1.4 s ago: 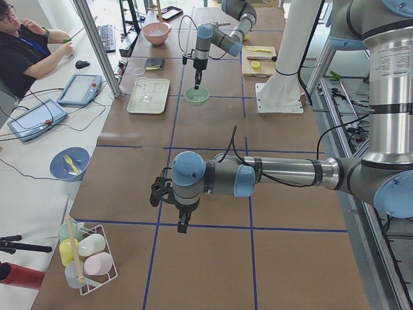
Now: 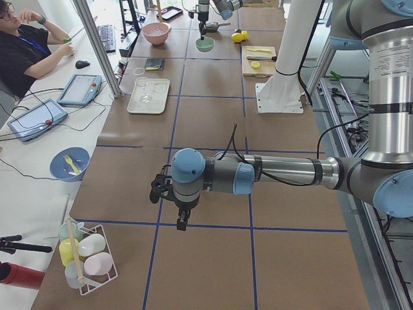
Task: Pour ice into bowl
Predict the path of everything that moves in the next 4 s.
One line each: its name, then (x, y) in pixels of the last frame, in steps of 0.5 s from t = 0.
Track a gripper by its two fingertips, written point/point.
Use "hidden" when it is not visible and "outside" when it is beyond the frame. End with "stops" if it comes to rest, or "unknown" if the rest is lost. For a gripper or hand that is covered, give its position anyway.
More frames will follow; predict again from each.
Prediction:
robot's left gripper: (183, 225)/(189, 201) (183, 224)/(189, 201) (183, 224)/(189, 201) (183, 225)/(189, 201) (184, 225)/(189, 201) (186, 226)/(191, 202) (190, 230)/(195, 206) stops
robot's right gripper: (202, 40)/(202, 40) (205, 42)/(205, 42) (204, 41)/(203, 39) (198, 27)/(197, 22) (198, 8)/(197, 2) (203, 4)/outside (205, 4)/outside stops

